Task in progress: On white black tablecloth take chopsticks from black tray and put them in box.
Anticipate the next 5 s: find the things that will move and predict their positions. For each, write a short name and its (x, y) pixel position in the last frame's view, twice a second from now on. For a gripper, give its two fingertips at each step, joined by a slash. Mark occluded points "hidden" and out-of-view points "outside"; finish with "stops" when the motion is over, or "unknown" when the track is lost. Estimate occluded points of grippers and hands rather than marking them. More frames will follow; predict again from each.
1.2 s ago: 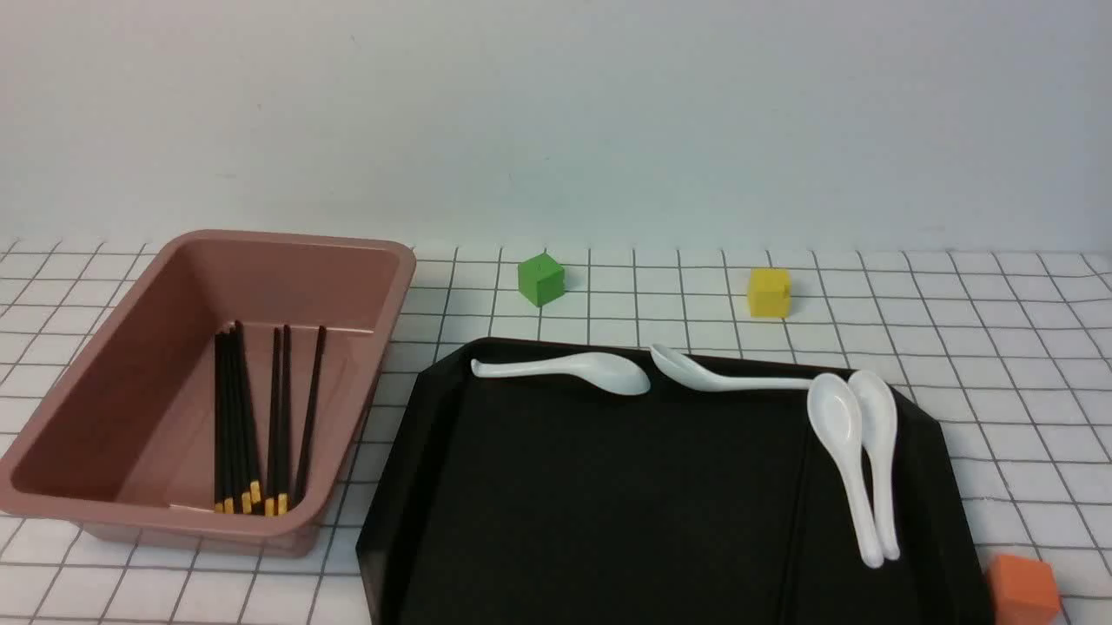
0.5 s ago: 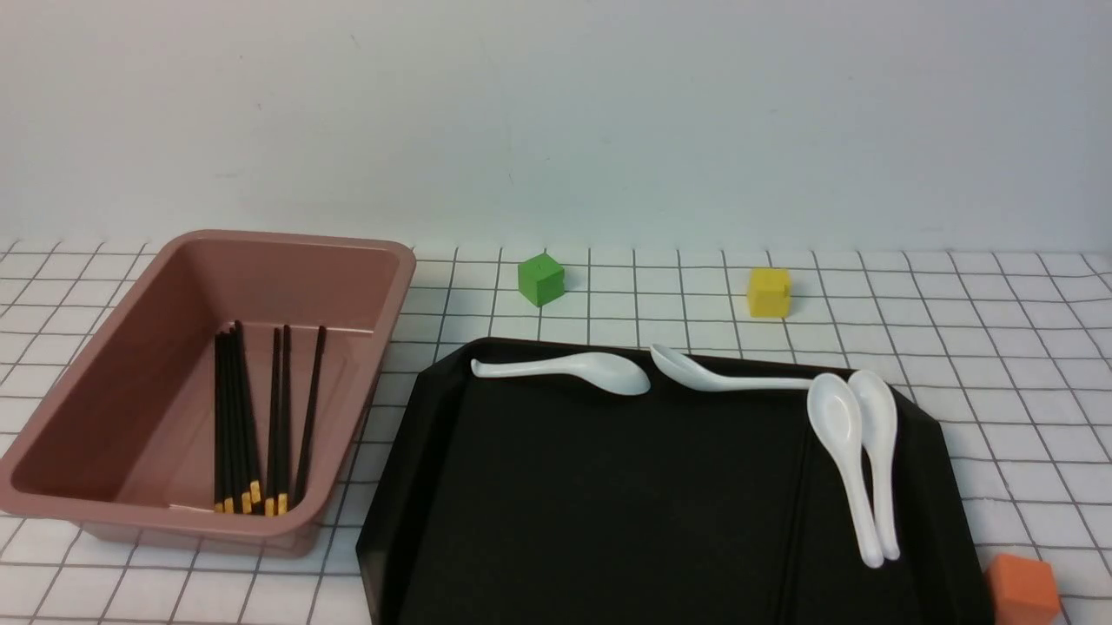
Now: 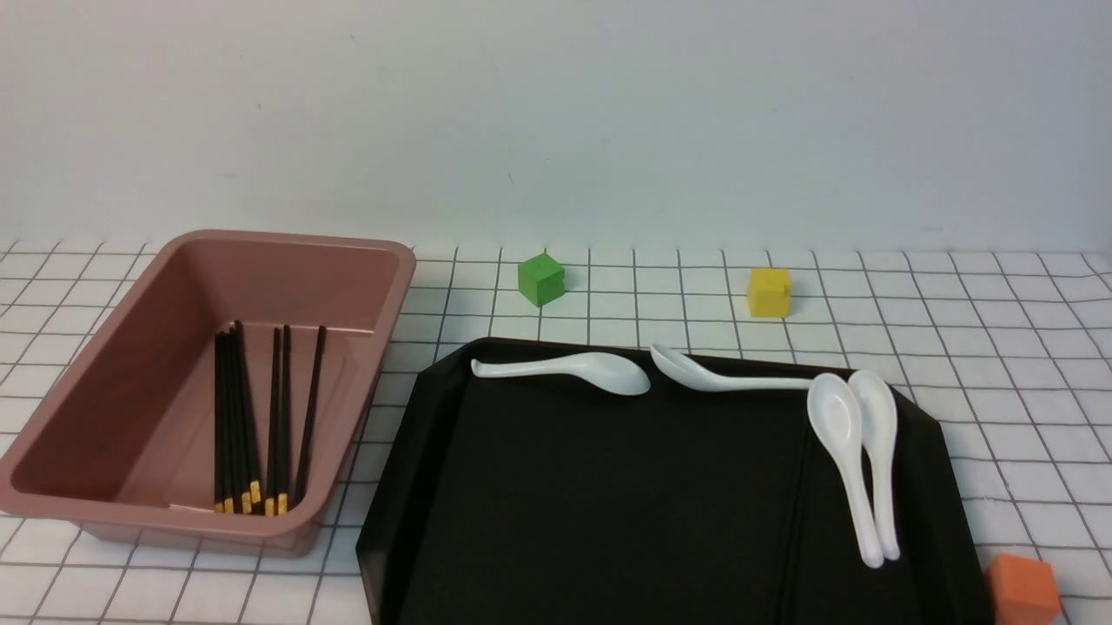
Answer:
black chopsticks with gold bands: (794, 535) (794, 535) (794, 535) (794, 535) (794, 535) (794, 535) (794, 535) (781, 527) (741, 445) (391, 236) (277, 341)
robot's right gripper: outside outside outside outside outside (818, 623)/outside (776, 579)/(833, 591) (772, 623)/outside (737, 507)/(760, 514) (347, 269)/(370, 270) (258, 387)/(300, 384)

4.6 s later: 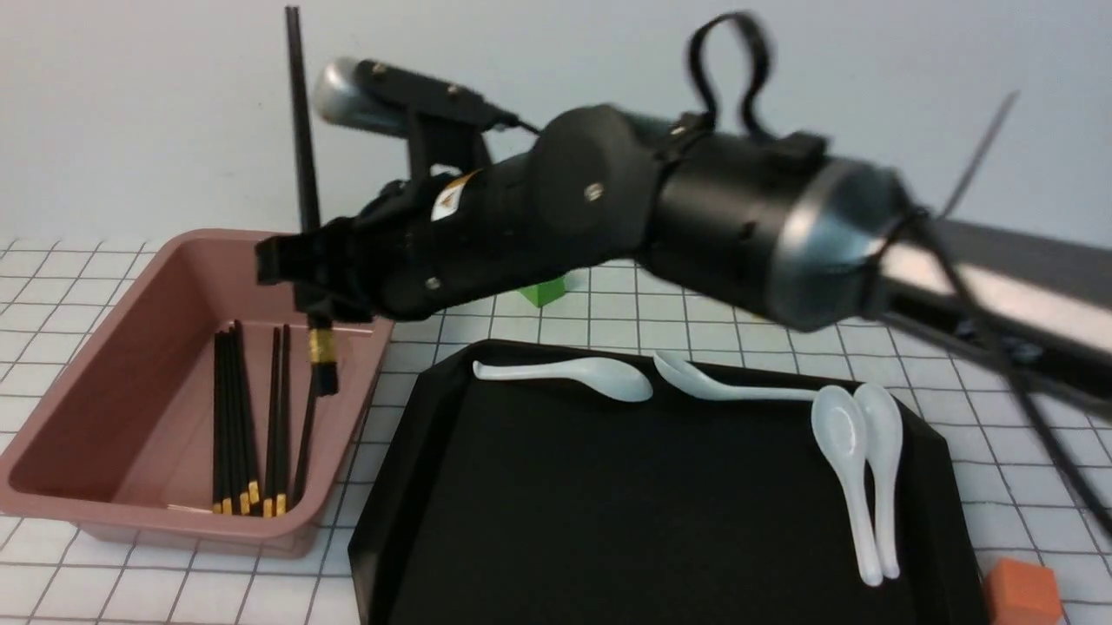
black chopsticks with gold bands: (309, 201) (269, 376) (257, 412) (253, 414) stops
robot's right gripper: (299, 292)/(323, 293) (278, 381)/(315, 377) (666, 80)/(666, 80) outside (1078, 552)/(1079, 550) (1077, 550)/(1079, 547) (1041, 606)/(1044, 602) outside outside stops

